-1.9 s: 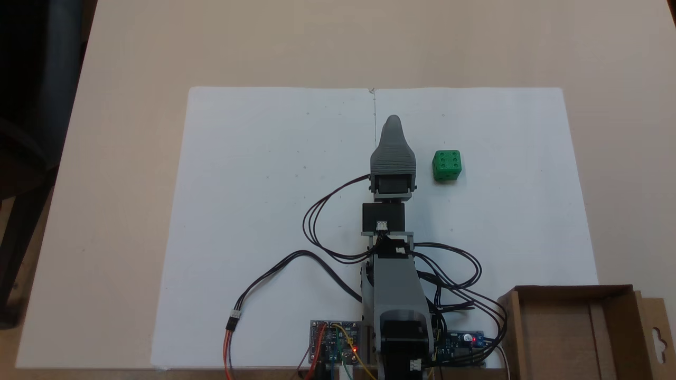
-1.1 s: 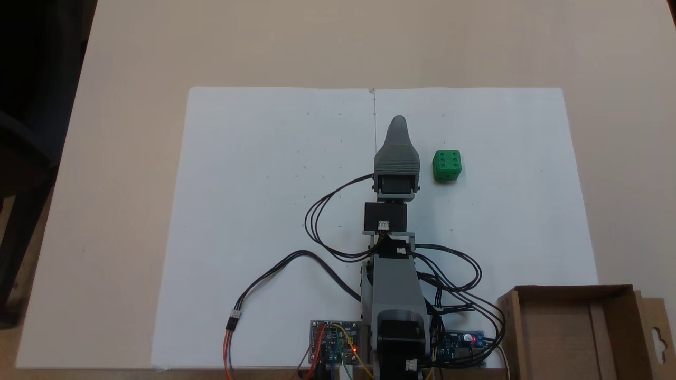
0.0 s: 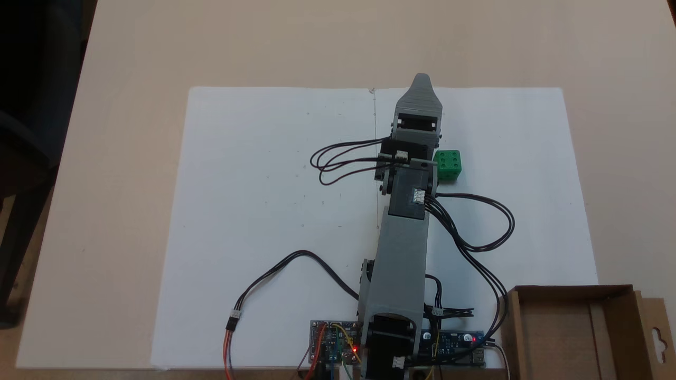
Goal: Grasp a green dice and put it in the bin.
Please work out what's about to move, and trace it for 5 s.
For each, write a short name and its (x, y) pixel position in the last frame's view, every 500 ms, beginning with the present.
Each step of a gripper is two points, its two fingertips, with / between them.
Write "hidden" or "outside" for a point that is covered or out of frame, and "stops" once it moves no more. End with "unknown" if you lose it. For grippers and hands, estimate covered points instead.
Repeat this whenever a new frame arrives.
gripper: (428, 42)/(417, 78) (430, 89)/(418, 130) (461, 103)/(435, 138) (478, 108)/(445, 137) (484, 98)/(453, 124) (494, 100)/(463, 124) (492, 104)/(462, 127) (488, 111)/(459, 133) (489, 117)/(459, 138) (487, 127)/(456, 145) (488, 123)/(457, 142)

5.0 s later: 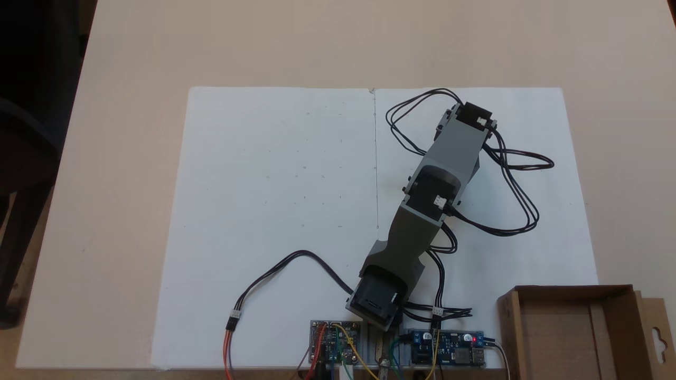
gripper: (488, 123)/(457, 142) (476, 132)/(457, 143) (470, 132)/(455, 141) (521, 97)/(502, 107) (636, 192)/(609, 192) outside/(660, 293) outside/(653, 297) outside/(666, 200) outside/(507, 31) outside/(366, 35) (389, 61)/(389, 97)

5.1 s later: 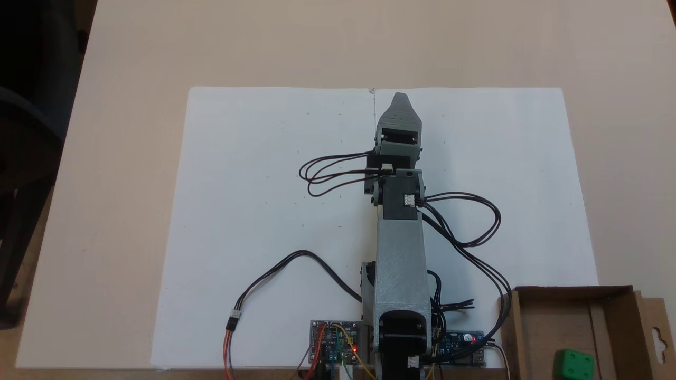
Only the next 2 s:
gripper: (391, 58)/(390, 94) (400, 53)/(397, 81) (393, 85)/(392, 107) (391, 116)/(389, 132) (396, 118)/(392, 125)

